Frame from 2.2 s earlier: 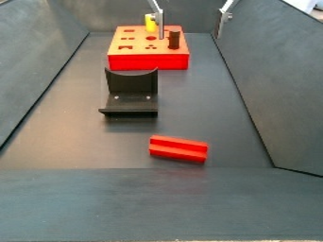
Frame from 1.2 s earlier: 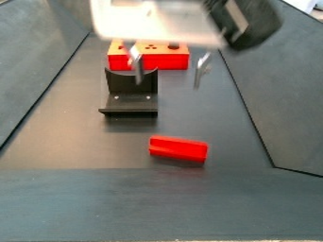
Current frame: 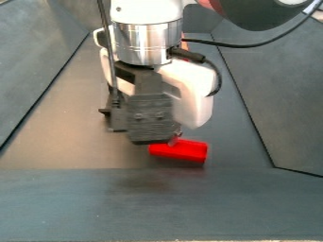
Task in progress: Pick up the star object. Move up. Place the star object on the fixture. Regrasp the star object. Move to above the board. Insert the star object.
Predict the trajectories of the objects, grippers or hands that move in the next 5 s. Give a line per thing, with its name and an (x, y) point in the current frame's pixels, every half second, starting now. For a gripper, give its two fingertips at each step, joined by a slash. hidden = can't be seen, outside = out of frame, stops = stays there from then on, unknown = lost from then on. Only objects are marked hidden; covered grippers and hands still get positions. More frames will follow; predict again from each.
red star-shaped peg: (178, 149) (178, 149) (178, 149) (178, 149) (178, 148) (178, 141) (177, 137) (175, 124) (177, 97) (178, 71) (158, 52)
gripper: (139, 122)/(170, 141) (145, 119)/(164, 145) (153, 124)/(164, 152) (159, 132)/(168, 162) (160, 136)/(165, 156) (162, 138)/(166, 151) (159, 136)/(162, 149) (158, 122)/(161, 136) (156, 98)/(160, 112) (156, 67)/(162, 79) (137, 52)/(146, 61)

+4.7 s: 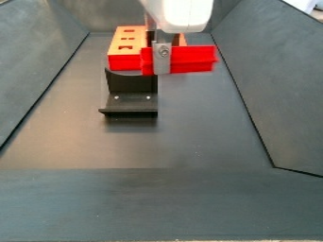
red star-shaped peg: (179, 60) (148, 48) (129, 43) (121, 33) (125, 24) (128, 23) (130, 50) (130, 74) (129, 84) stops
gripper: (153, 59)/(160, 70) (130, 49)/(140, 57) (112, 45)/(126, 50) (102, 45)/(119, 48) (115, 33)/(136, 35) (117, 31)/(138, 31) (121, 56)/(140, 55) (123, 85)/(140, 85) (122, 98)/(138, 97) (109, 87)/(146, 86) (103, 62)/(145, 60)

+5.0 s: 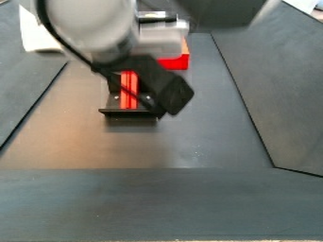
gripper: (103, 62)/(145, 60) (103, 27)/(146, 24) (106, 9)/(148, 5) (106, 10)/(148, 6) (105, 10)/(149, 7) (106, 8)/(150, 7) (105, 6)/(151, 4) (108, 18)/(152, 14) (113, 52)/(153, 48) (115, 74)/(152, 71) (115, 79)/(151, 76)

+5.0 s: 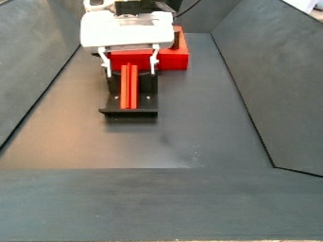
red star-shaped peg: (129, 86) (130, 83) (120, 58) (112, 29) (114, 6) hidden hidden hidden hidden hidden (169, 3)
gripper: (115, 79)/(151, 76) (123, 74)/(140, 73) (112, 48)/(131, 47) (102, 16)/(124, 16) outside outside outside outside outside outside outside

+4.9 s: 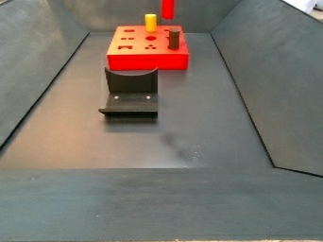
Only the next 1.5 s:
red star-shaped peg: (168, 1) (171, 10) (168, 22) (172, 22)
gripper: outside outside/(175, 1) (162, 13)/(173, 14) (164, 13)/(175, 15)

